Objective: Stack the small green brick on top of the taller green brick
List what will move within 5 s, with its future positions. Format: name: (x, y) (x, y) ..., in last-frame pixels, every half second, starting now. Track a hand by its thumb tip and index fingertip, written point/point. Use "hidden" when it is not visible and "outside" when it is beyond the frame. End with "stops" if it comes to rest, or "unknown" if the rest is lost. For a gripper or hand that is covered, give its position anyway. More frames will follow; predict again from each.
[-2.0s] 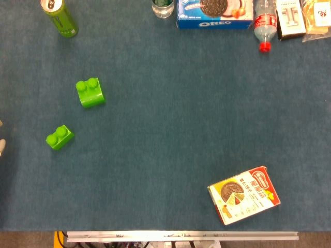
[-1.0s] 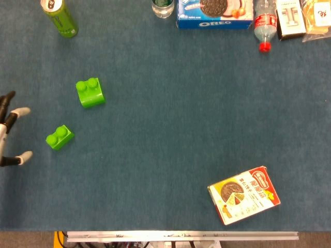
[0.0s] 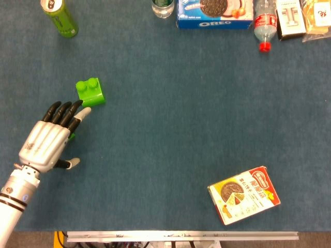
small green brick: (60, 137) (60, 137) (60, 137) (60, 137) (60, 136) (56, 134) (54, 133) stops
white five-fingered robot hand: (79, 160)/(90, 109) (76, 156)/(86, 106) (69, 150)/(78, 101) (65, 150)/(72, 100) (59, 147)/(63, 96) (52, 142)/(53, 91) (42, 137)/(41, 86) (44, 144)/(43, 95) (52, 145)/(52, 117) (52, 143)/(52, 121) (53, 137)/(53, 123)

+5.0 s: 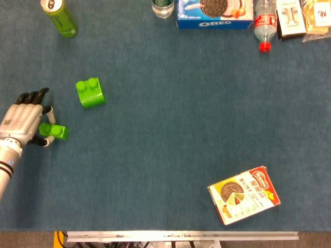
small green brick: (54, 131) (54, 132) (54, 121) (57, 102) (67, 89) (75, 85) (83, 83) (85, 81) (85, 83) stops
white five-fingered robot hand: (53, 137)/(53, 123) (54, 138)/(53, 125) (54, 127)/(53, 113) (58, 108)/(56, 94) (69, 95)/(65, 82) (78, 91)/(72, 78) (85, 89)/(80, 76) (87, 87)/(82, 75) (87, 88)/(82, 77) (89, 89)/(83, 78) (86, 88)/(78, 49)

